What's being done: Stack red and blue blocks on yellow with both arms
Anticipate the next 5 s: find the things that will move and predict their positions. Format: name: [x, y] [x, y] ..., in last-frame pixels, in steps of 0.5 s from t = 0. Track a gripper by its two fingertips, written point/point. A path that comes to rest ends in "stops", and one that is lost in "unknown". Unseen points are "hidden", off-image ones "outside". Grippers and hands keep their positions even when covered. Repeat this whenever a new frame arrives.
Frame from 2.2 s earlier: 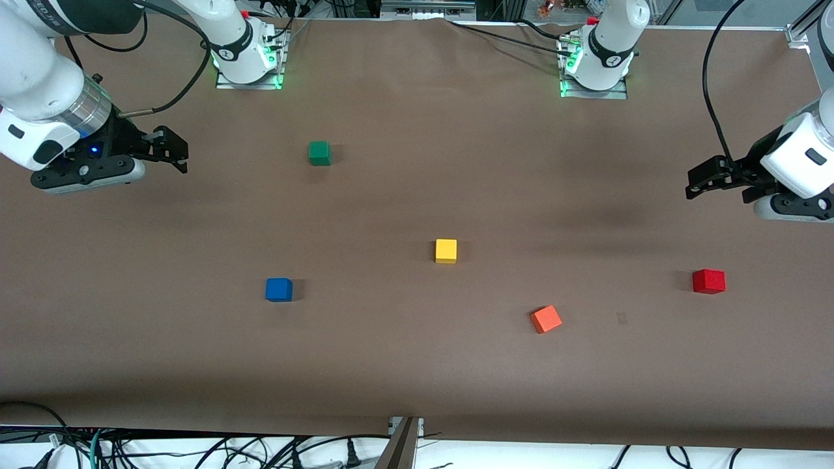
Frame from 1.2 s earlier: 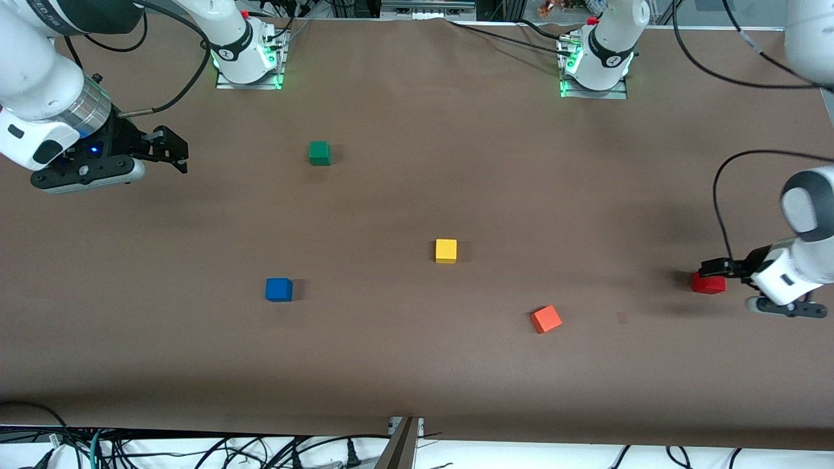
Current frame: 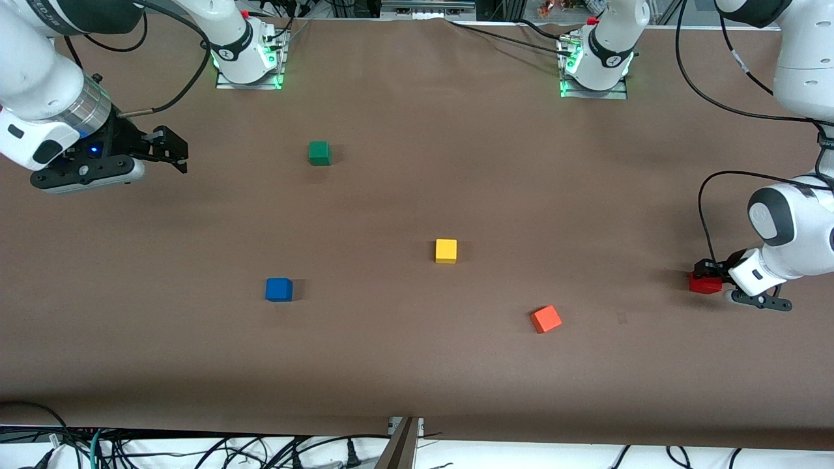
red block: [706, 281] [627, 274] [547, 267] [498, 260] [473, 253] [447, 246] stops
blue block: [279, 289] [279, 289] [279, 289] [279, 289] [279, 289] [279, 289] [282, 284] [285, 278] [307, 265] [377, 234] hidden
robot's left gripper: [695, 276]/[715, 280] [663, 286]/[684, 290] [562, 273]/[584, 275] [465, 242]/[487, 244] [437, 238]/[458, 238] [437, 242]/[458, 242] [436, 241]/[457, 242] [442, 257]/[480, 256] [547, 285]/[593, 277] [637, 261]/[687, 259] [693, 209]/[746, 208]
robot's right gripper: [131, 180]/[183, 170] [131, 181]/[183, 172] [158, 204]/[204, 195] [205, 245]/[244, 237] [243, 294]/[278, 287] [261, 298]/[294, 295] [263, 298]/[294, 295] [269, 293]/[289, 291] [289, 271]/[310, 269] [375, 235]/[397, 236] [415, 242]/[437, 243]

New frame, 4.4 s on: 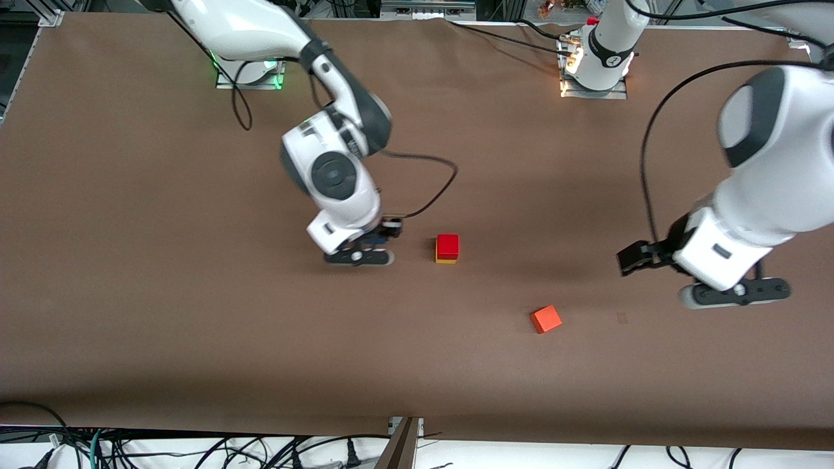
blue block: [377, 234] hidden hidden hidden hidden hidden hidden hidden hidden [447, 236] [447, 236]
robot's left gripper: [623, 269]/[673, 265] [689, 222]/[742, 221] [697, 177]/[748, 173] [691, 179]/[741, 175] [693, 184]/[743, 180] stops
robot's right gripper: [361, 238]/[384, 239] [409, 242]/[431, 243] [429, 243]/[451, 243] [440, 243]/[462, 243] [439, 244]/[460, 244] [436, 243]/[458, 243] [436, 243]/[457, 244] [428, 242]/[464, 243] [420, 244]/[459, 247] [343, 236]/[388, 241] [254, 190]/[303, 190]

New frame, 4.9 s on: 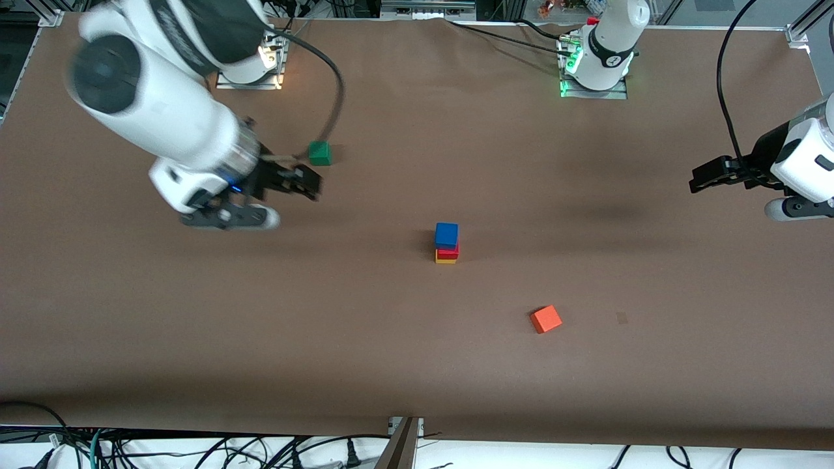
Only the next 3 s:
robot's right gripper: [267, 197]/[314, 197] [151, 158]/[202, 154] [125, 150]/[176, 146] [124, 147]/[173, 141] [120, 155]/[169, 148] [111, 162]/[162, 155] [112, 167]/[163, 161]

